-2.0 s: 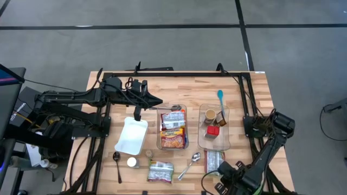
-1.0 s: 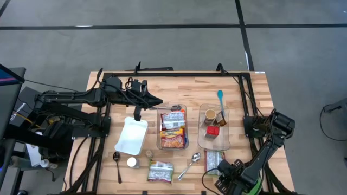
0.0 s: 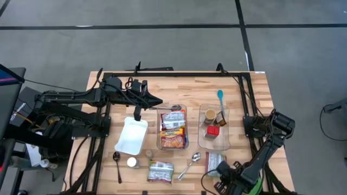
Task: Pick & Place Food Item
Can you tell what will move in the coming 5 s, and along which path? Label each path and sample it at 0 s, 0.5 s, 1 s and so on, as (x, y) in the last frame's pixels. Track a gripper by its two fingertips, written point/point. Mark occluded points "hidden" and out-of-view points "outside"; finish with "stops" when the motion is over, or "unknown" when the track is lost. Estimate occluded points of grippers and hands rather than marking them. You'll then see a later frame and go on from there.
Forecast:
silver and green food pouch: (216, 165) (218, 170) (214, 174) (196, 163) (179, 141) (173, 124) (173, 125) (173, 129) (172, 131) (172, 133) (172, 135)
robot's right gripper: (222, 178)/(222, 178) (223, 183)/(223, 183) (220, 184)/(220, 184) (202, 172)/(202, 172) (182, 148)/(182, 148) (177, 135)/(177, 135) (176, 135)/(177, 135) (171, 135)/(172, 135) (169, 136)/(170, 136) (168, 137)/(171, 136) (163, 140)/(167, 137)

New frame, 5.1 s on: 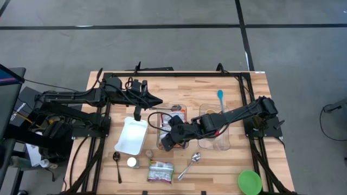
robot's right gripper: (163, 139)/(167, 137) (173, 135)/(174, 135) (176, 139)/(176, 139) (179, 142)/(179, 142) (179, 141)/(179, 141) (184, 143)/(184, 143) (191, 154)/(191, 154) (196, 165)/(196, 165) (190, 181)/(190, 181) (182, 170)/(182, 170) (175, 154)/(175, 154)

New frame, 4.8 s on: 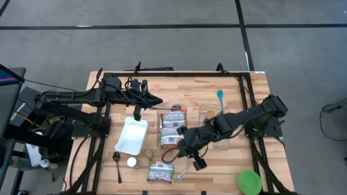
robot's left gripper: (163, 101)/(163, 101) (162, 98)/(162, 98) (162, 96)/(162, 96) (160, 126)/(160, 126) (162, 165)/(162, 165) (159, 184)/(159, 184) (156, 181)/(156, 181) (154, 180)/(154, 180) (155, 184)/(155, 184) (150, 179)/(150, 179) (149, 179)/(149, 179)
robot's right gripper: (179, 157)/(179, 157) (180, 146)/(180, 146) (198, 134)/(198, 134) (204, 132)/(204, 132) stops

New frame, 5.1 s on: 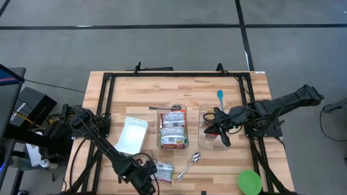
robot's left gripper: (150, 181)/(150, 181) (153, 181)/(153, 181) (153, 176)/(153, 176) (152, 182)/(152, 182) (150, 181)/(150, 182) (146, 178)/(149, 184) (146, 177)/(148, 183) (149, 179)/(151, 183) (150, 181)/(150, 182) (151, 183)/(151, 183) (157, 178)/(157, 178)

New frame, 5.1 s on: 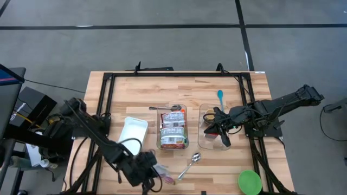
silver and green food pouch: (161, 173) (168, 151) (171, 132) (175, 113) (177, 112) (177, 111) (175, 112) (173, 115) stops
robot's left gripper: (157, 176)/(157, 176) (161, 152)/(161, 152) (173, 118)/(173, 118) (176, 110)/(176, 110) (176, 112)/(176, 112) (175, 106)/(175, 106) (173, 114)/(173, 114) (166, 121)/(166, 121) (163, 123)/(163, 123) (161, 121)/(163, 126) (161, 117)/(162, 121)

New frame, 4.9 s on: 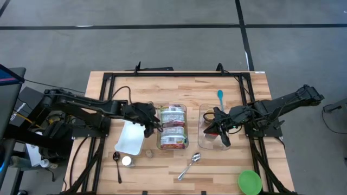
robot's left gripper: (160, 121)/(162, 125) (168, 111)/(168, 113) (165, 117)/(165, 117) (165, 116)/(165, 116) (163, 111)/(163, 111) (153, 127)/(153, 127) (157, 154)/(157, 154) (167, 170)/(167, 170) (167, 171)/(167, 171) (133, 165)/(133, 165) (125, 155)/(125, 155)

